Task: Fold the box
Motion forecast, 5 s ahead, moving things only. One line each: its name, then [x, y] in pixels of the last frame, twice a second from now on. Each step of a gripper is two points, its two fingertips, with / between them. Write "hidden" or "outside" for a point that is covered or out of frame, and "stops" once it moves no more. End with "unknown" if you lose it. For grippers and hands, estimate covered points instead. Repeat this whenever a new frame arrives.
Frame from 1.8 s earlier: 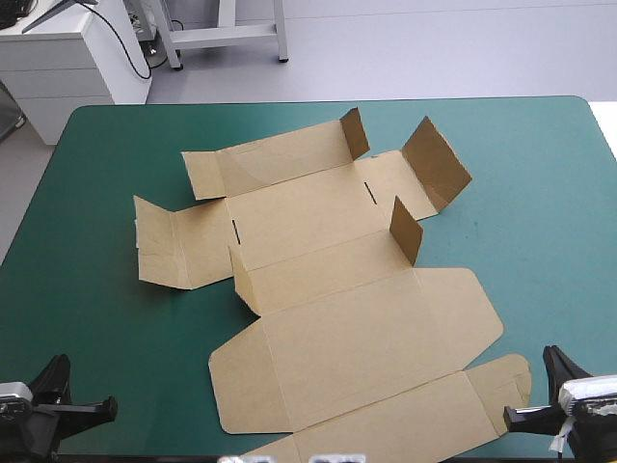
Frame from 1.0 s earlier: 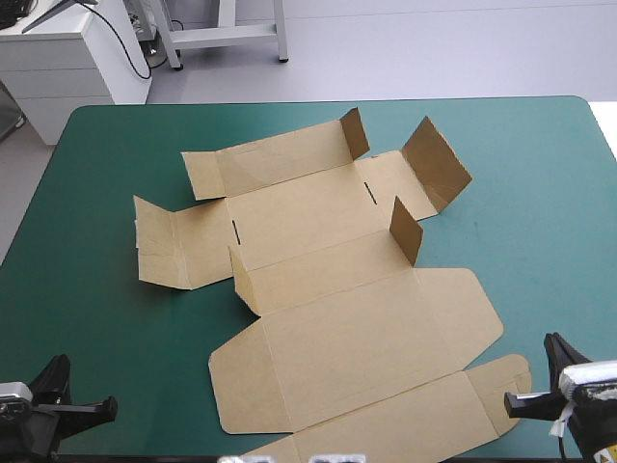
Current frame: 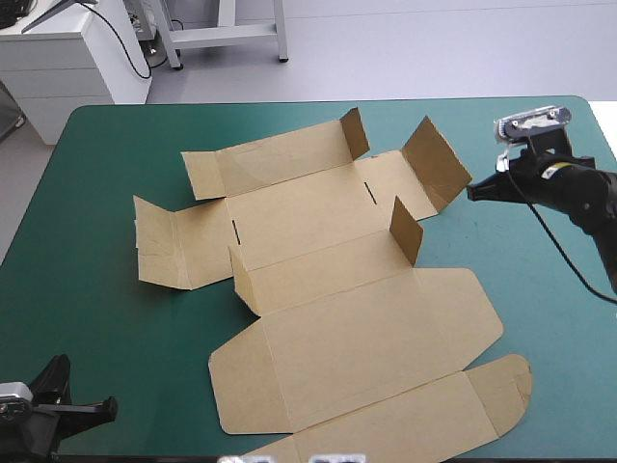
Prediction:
brown cardboard box: [339, 287] [339, 287] [339, 287] [339, 287] [348, 286] [346, 292] [329, 292] [312, 291] [292, 289] [273, 285] [276, 285]
left gripper: [63, 357]/[112, 402] [63, 357]/[112, 402] [63, 357]/[112, 402] [63, 357]/[112, 402] [63, 357]/[112, 402] [63, 357]/[112, 402] [63, 357]/[112, 402] [63, 357]/[112, 402] [63, 357]/[112, 402] [61, 352]/[111, 397] [56, 332]/[107, 375]
right gripper: [501, 170]/[469, 192] [457, 149]/[440, 162] [449, 172]/[432, 185] [446, 174]/[428, 184] [429, 184]/[421, 190] [400, 183]/[393, 187] [348, 178]/[343, 183] [296, 173]/[293, 179] [252, 167]/[251, 175] [250, 166]/[247, 179] [304, 182]/[289, 209]

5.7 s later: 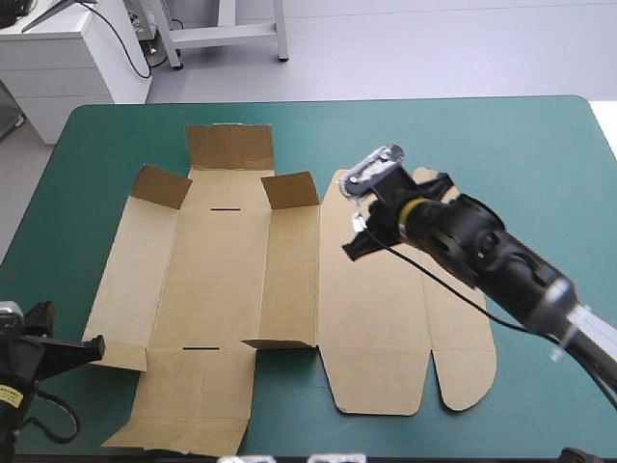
brown cardboard box: [281, 287] [281, 287] [281, 287] [281, 287] [282, 287] [284, 287] [286, 286] [309, 277] [318, 289] [326, 297] [339, 305]
left gripper: [48, 304]/[101, 344] [81, 293]/[117, 299] [98, 285]/[120, 267] [99, 290]/[117, 265] [116, 288]/[130, 275] [139, 290]/[149, 290] [142, 292]/[149, 292] [173, 238]/[178, 239] [217, 201]/[221, 205] [255, 173]/[257, 179] [284, 179]/[285, 185]
right gripper: [378, 205]/[346, 251] [486, 289]/[462, 342] [549, 345]/[530, 403] [553, 365]/[535, 424] [555, 374]/[538, 433] [555, 374]/[538, 433] [554, 374]/[538, 433] [554, 375]/[537, 433] stops

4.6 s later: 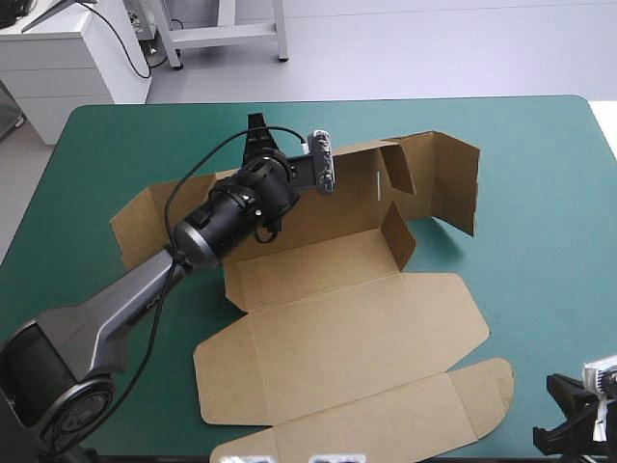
brown cardboard box: [328, 298] [342, 307] [346, 310] [347, 310] [347, 310] [347, 310] [345, 311] [343, 312] stops
left gripper: [262, 168]/[264, 174] [290, 182]/[290, 188] [293, 194]/[293, 199] stops
right gripper: [550, 378]/[536, 436] [550, 378]/[536, 436] [566, 253]/[523, 301] [532, 187]/[488, 224] [504, 161]/[470, 178] [469, 168]/[446, 167] [461, 183]/[445, 176] [462, 204]/[451, 200] [464, 226]/[457, 225] [463, 247]/[459, 256] [454, 262]/[452, 279]

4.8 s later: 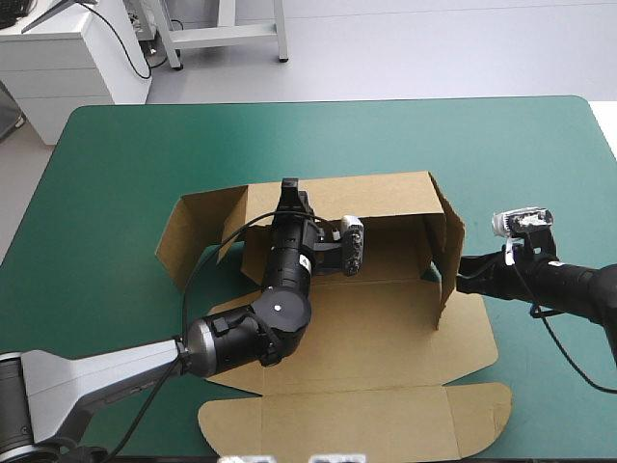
brown cardboard box: [339, 313] [339, 313] [339, 313] [340, 312] [342, 311] [349, 310] [354, 310] [356, 309] stops
right gripper: [460, 262]/[457, 283] [439, 262]/[442, 270] [431, 261]/[435, 266] [406, 264]/[410, 270] [403, 254]/[407, 260] [410, 239]/[414, 246] [421, 228]/[422, 236] [423, 226]/[423, 233] [412, 233]/[415, 240] [402, 240]/[405, 246] [416, 228]/[415, 236]

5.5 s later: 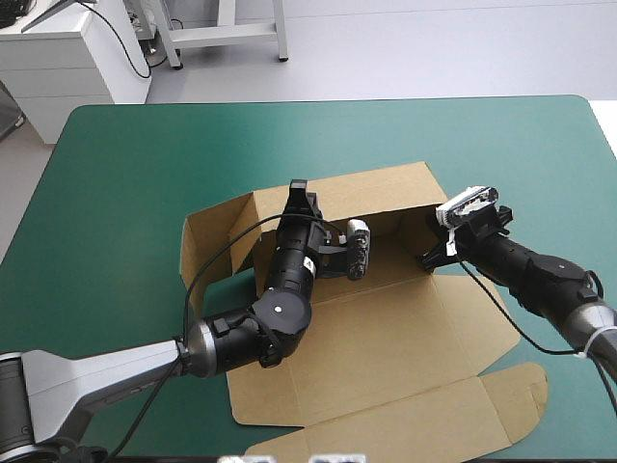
brown cardboard box: [362, 311] [372, 293] [380, 282] [381, 282] [380, 283] [377, 286] [373, 291] [374, 302] [372, 308] [371, 296] [369, 292]
left gripper: [299, 197]/[299, 203] [327, 197]/[321, 211] [311, 182]/[311, 213] [226, 161]/[241, 203] [155, 181]/[168, 198] [142, 219]/[148, 218] [153, 231]/[158, 229] [153, 230]/[158, 228] stops
right gripper: [429, 216]/[425, 226] [435, 205]/[425, 215] [438, 198]/[424, 206] [436, 196]/[424, 203] [435, 196]/[422, 202] [441, 194]/[430, 197] [462, 191]/[454, 192] [474, 208]/[467, 209] [460, 216]/[452, 217] [443, 196]/[435, 197] [437, 194]/[427, 196]

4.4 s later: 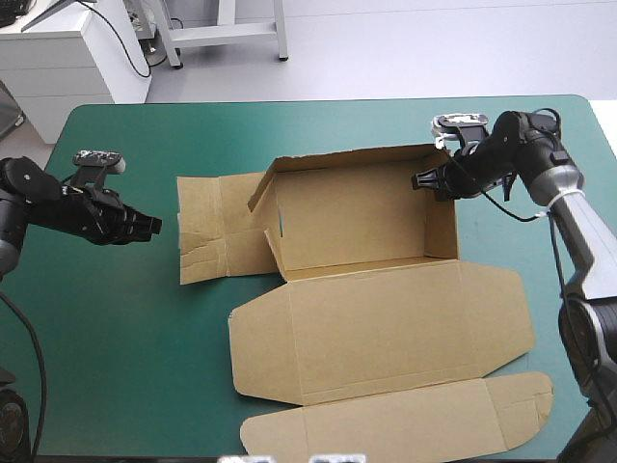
brown cardboard box: [371, 297] [369, 292] [370, 292] [370, 292] [372, 291] [387, 284] [403, 270] [408, 258] [405, 253] [378, 247] [386, 232]
left gripper: [156, 227]/[161, 225] [156, 227]/[161, 225] [156, 226]/[160, 224] [155, 226]/[160, 224] [155, 226]/[160, 224] [156, 228]/[161, 226] [157, 222]/[162, 220] [158, 220]/[162, 218] [159, 220]/[164, 218] [172, 204]/[176, 201] [196, 185]/[200, 182]
right gripper: [443, 197]/[436, 198] [437, 194]/[428, 195] [434, 199]/[419, 204] [430, 205]/[411, 211] [428, 206]/[411, 211] [445, 186]/[434, 190] [463, 161]/[455, 164] [482, 152]/[473, 155] [491, 149]/[481, 153] [469, 146]/[459, 149] [456, 136]/[447, 139]

